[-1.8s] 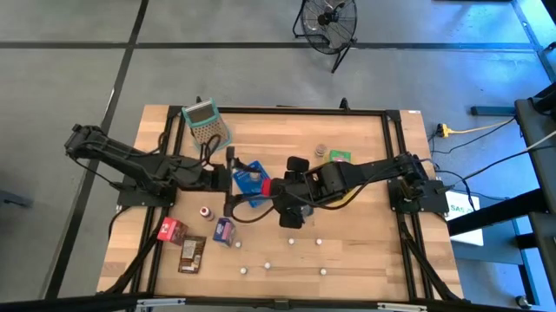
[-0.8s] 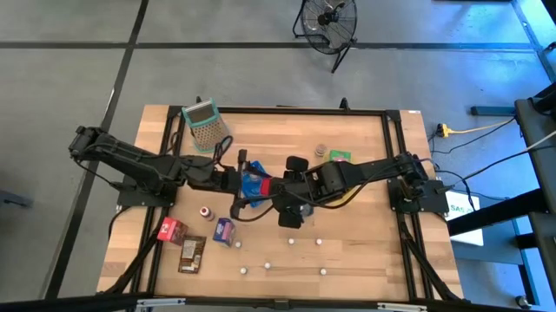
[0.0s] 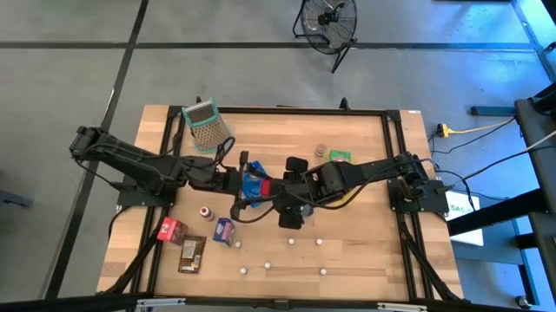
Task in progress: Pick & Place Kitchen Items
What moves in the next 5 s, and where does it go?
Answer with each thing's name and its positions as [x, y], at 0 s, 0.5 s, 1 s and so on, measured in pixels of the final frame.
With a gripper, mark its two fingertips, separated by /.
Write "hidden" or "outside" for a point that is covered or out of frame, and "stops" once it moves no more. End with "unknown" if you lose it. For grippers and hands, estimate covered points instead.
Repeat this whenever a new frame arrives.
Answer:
small red box: [272, 188] [271, 188] [271, 188] [270, 185] [270, 185] [270, 183] [266, 182] [261, 179] [257, 178] [252, 180] [248, 180]
robot's left gripper: [273, 181]/[270, 200] [275, 181]/[272, 200] [273, 179]/[270, 198] [276, 178]/[273, 197] [276, 179]/[274, 194] [276, 177]/[274, 193] [267, 176]/[267, 191] [262, 169]/[264, 183] [262, 175]/[259, 188] [256, 176]/[250, 187] [253, 174]/[245, 185]
robot's right gripper: [278, 199]/[280, 186] [278, 199]/[280, 186] [278, 199]/[280, 186] [278, 198]/[280, 185] [278, 198]/[280, 185] [285, 196]/[289, 177] [297, 186]/[303, 167] [302, 203]/[309, 182] [303, 206]/[309, 185] [301, 202]/[308, 181] [298, 194]/[307, 174]

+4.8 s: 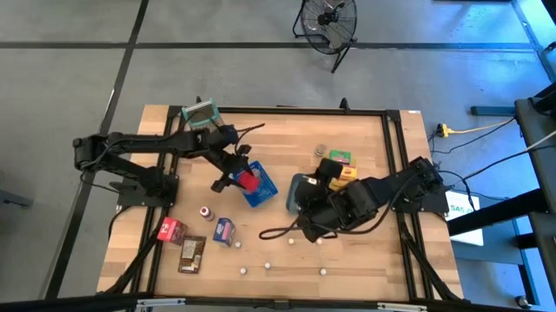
robot's left gripper: [253, 177]/[246, 188] [252, 175]/[243, 185] [253, 169]/[244, 178] [250, 169]/[242, 179] [253, 172]/[244, 180] [253, 173]/[244, 182] [253, 173]/[244, 182] [253, 173]/[243, 182] [253, 173]/[243, 182] [255, 167]/[245, 178] [249, 154]/[241, 168]
robot's right gripper: [299, 196]/[307, 175] [297, 191]/[306, 171] [294, 183]/[303, 164] [293, 181]/[302, 162] [291, 180]/[300, 161] [291, 179]/[299, 160] [289, 179]/[297, 160] [289, 179]/[297, 160] [289, 180]/[297, 161] [289, 180]/[297, 161] [298, 178]/[307, 159]

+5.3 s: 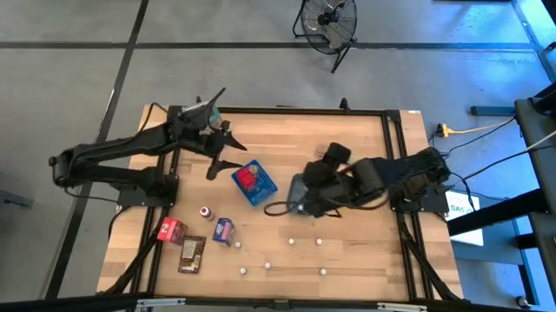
robot's left gripper: [247, 151]/[243, 166] [241, 165]/[238, 182] [228, 178]/[227, 193] [208, 181]/[212, 195] [215, 175]/[218, 191] [218, 177]/[221, 192] [222, 175]/[225, 191] [221, 173]/[224, 189] [220, 166]/[225, 182] [220, 170]/[224, 186] [220, 170]/[224, 187]
robot's right gripper: [307, 183]/[316, 163] [336, 187]/[343, 164] [342, 192]/[349, 172] [334, 191]/[343, 172] [328, 210]/[332, 189] [330, 226]/[333, 206] [326, 239]/[328, 220] [321, 246]/[323, 227] [319, 248]/[321, 230] stops

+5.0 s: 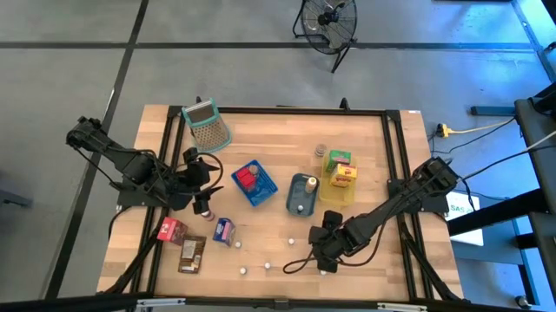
robot's left gripper: [220, 170]/[224, 187] [220, 174]/[223, 191] [219, 184]/[220, 200] stops
robot's right gripper: [318, 251]/[321, 233] [317, 250]/[320, 232] [317, 248]/[320, 232] [318, 247]/[319, 238] [318, 245]/[319, 240] [313, 248]/[314, 243] [307, 236]/[308, 232] [303, 215]/[307, 213] [306, 208]/[310, 207] stops

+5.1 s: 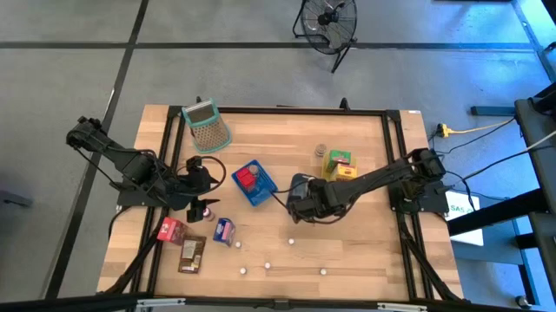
robot's right gripper: [309, 208]/[313, 208] [307, 208]/[312, 209] [305, 210]/[309, 210] [304, 211]/[308, 211] [303, 212]/[310, 212] [303, 211]/[309, 211] [304, 209]/[311, 210] [304, 208]/[310, 208] [301, 204]/[307, 204] [296, 202]/[302, 201] [286, 200]/[292, 199]

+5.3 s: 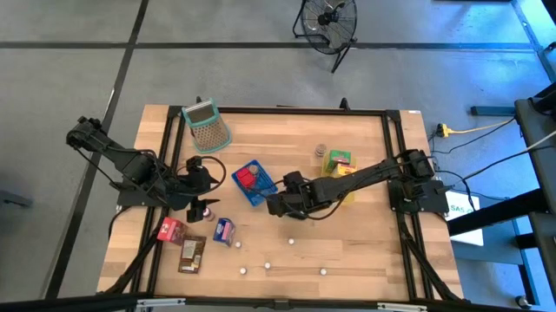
robot's left gripper: [219, 184]/[220, 200] [219, 184]/[220, 200] [219, 184]/[220, 200] [224, 185]/[226, 201] [229, 191]/[230, 207] [218, 184]/[218, 201] [203, 189]/[204, 205] [182, 193]/[190, 205] [188, 187]/[194, 201] [188, 178]/[195, 192] [183, 178]/[192, 190]
robot's right gripper: [281, 196]/[287, 194] [270, 198]/[275, 192] [285, 227]/[288, 219] [296, 232]/[299, 224] [297, 230]/[299, 222] [298, 215]/[300, 208] stops

